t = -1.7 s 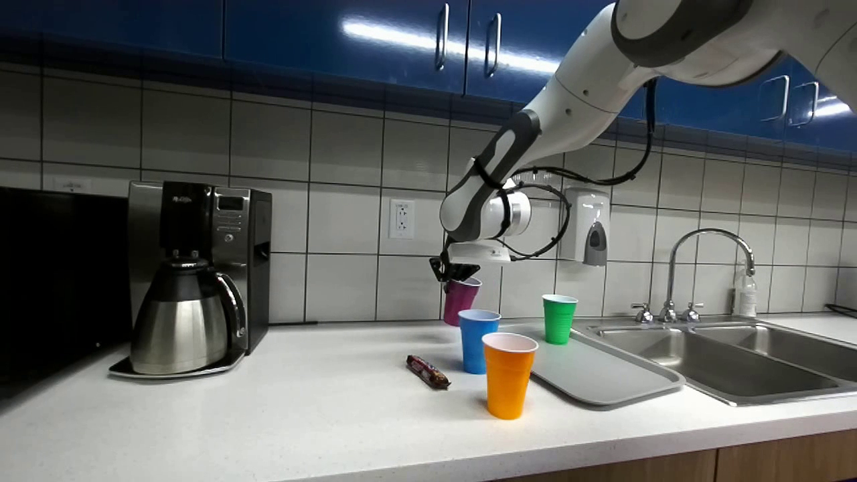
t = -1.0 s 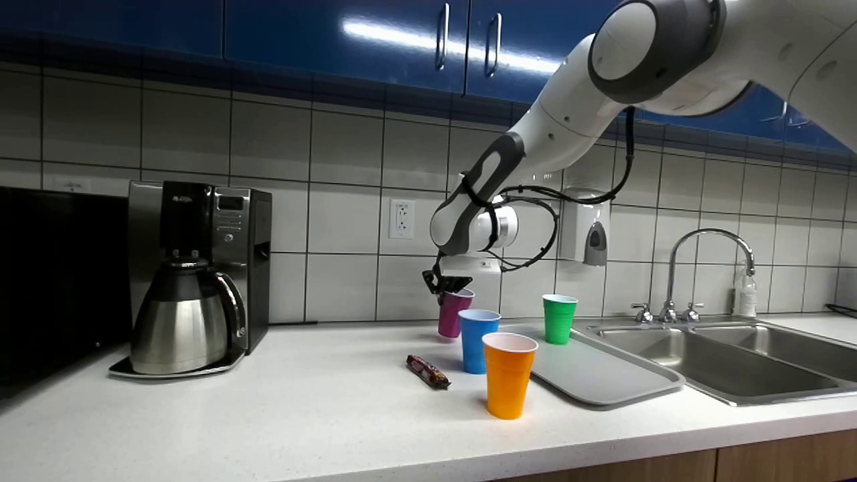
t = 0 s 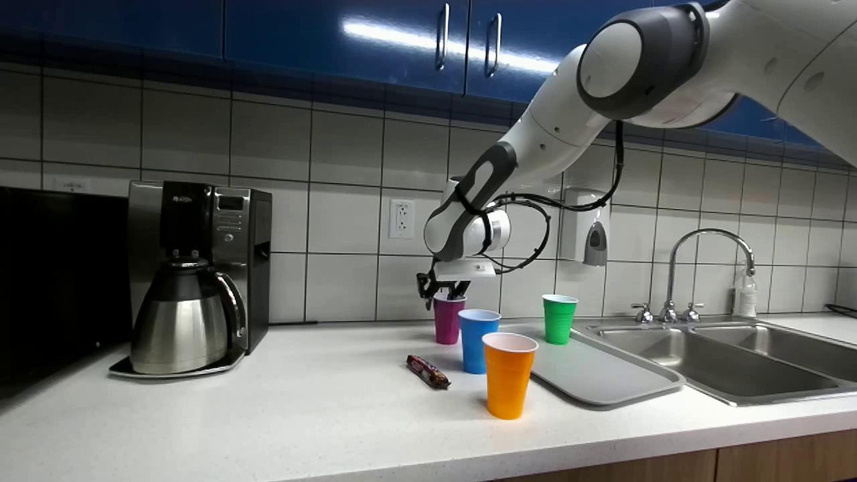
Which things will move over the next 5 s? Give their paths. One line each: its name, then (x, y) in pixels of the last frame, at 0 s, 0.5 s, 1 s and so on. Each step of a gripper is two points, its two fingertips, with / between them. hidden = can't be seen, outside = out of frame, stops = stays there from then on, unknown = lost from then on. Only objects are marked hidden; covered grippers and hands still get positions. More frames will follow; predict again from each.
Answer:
gripper: (447, 306)/(429, 308) (453, 301)/(423, 304) (453, 299)/(422, 302) (453, 289)/(422, 290) (460, 284)/(429, 284) (471, 280)/(439, 281) (484, 279)/(452, 279) (496, 280)/(464, 280) (511, 279)/(478, 280) (528, 281)/(495, 281) (547, 282)/(513, 283)

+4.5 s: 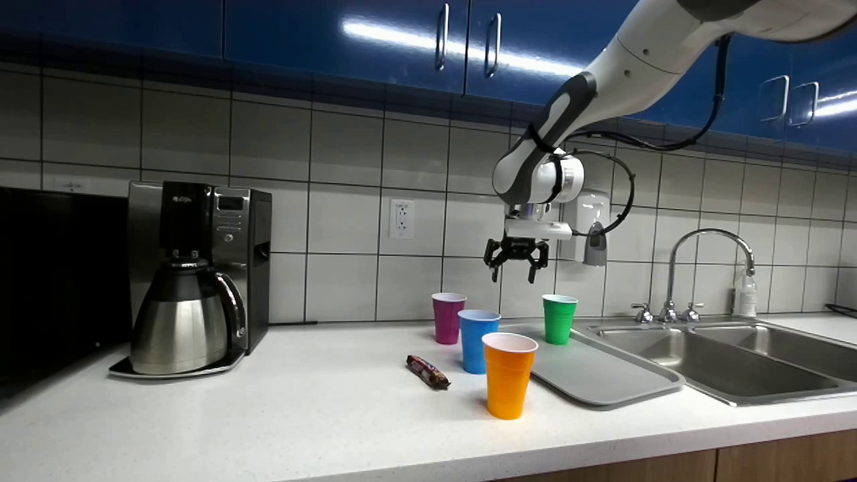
gripper: (529, 281)/(496, 282) (548, 282)/(514, 283) (564, 282)/(530, 282) (571, 283)/(537, 282) (568, 289)/(535, 289) (565, 290)/(533, 290) (562, 296)/(530, 297) (558, 301)/(527, 301) (549, 306)/(532, 307) (541, 305)/(539, 305) (540, 303)/(539, 303)

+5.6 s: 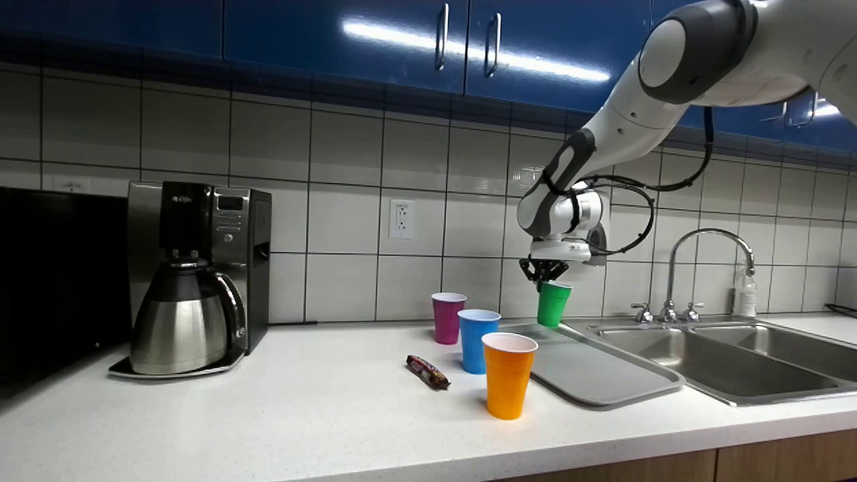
green plastic cup: (553, 303) (556, 297) (562, 296) (570, 296) (577, 296) (585, 296) (596, 297) (603, 300) (611, 303) (619, 305) (626, 309)
gripper: (540, 291)/(539, 291) (544, 284)/(542, 284) (550, 282)/(549, 282) (557, 282)/(555, 282) (563, 280)/(562, 280) (570, 280)/(569, 280) (581, 282)/(579, 282) (587, 284)/(585, 284) (595, 287)/(593, 287) (602, 289)/(600, 289) (607, 294)/(606, 294)

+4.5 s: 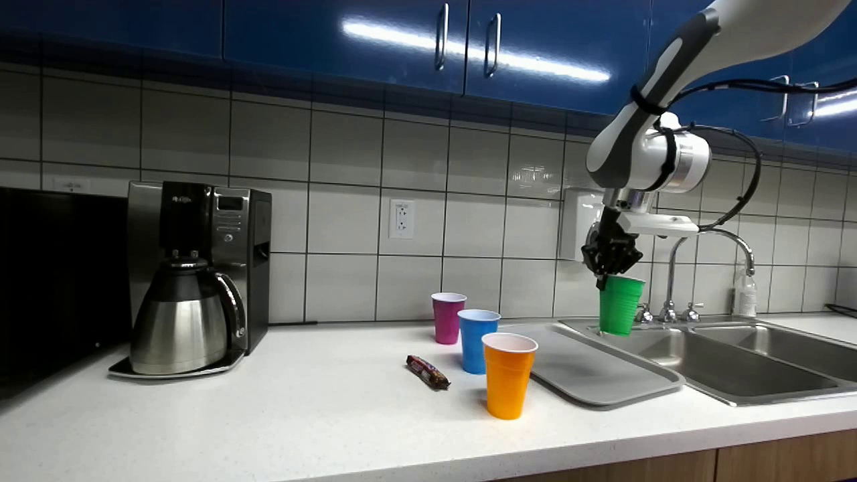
green plastic cup: (620, 305) (626, 310) (628, 318) (626, 324) (627, 329) (633, 331) (643, 331) (659, 331) (674, 333) (685, 335) (696, 337)
gripper: (602, 289)/(601, 289) (607, 294)/(606, 294) (610, 303)/(608, 303) (607, 308)/(605, 308) (605, 313)/(604, 314) (613, 315)/(612, 316) (623, 315)/(621, 316) (637, 316)/(636, 316) (653, 316)/(652, 317) (661, 320)/(659, 321) (673, 321)/(671, 322)

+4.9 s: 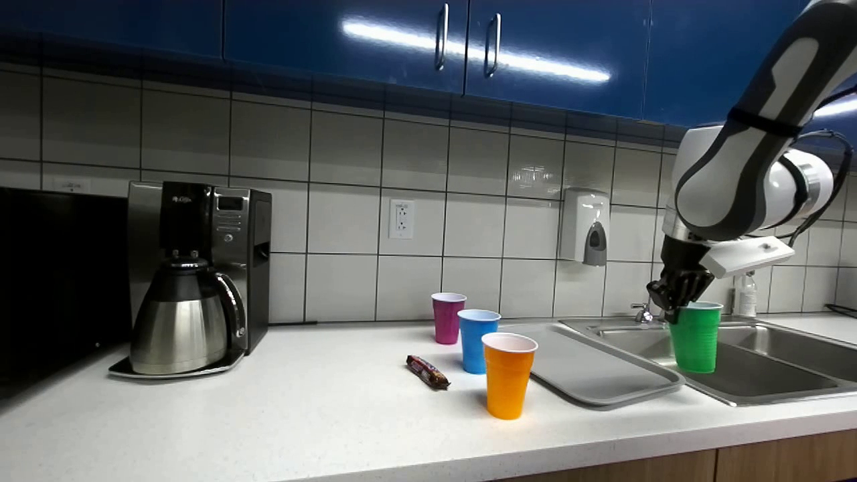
green plastic cup: (695, 336) (702, 342) (705, 351) (705, 355) (704, 358) (707, 363) (711, 370) (718, 377) (726, 380) stops
gripper: (671, 321)/(670, 321) (679, 326)/(677, 327) (680, 336)/(679, 337) (680, 343)/(678, 344) (677, 343)/(676, 344) (680, 347)/(679, 348) (683, 354)/(682, 355) (690, 361)/(688, 362) (702, 361)/(681, 369) (712, 354)/(670, 369) (710, 355)/(668, 368)

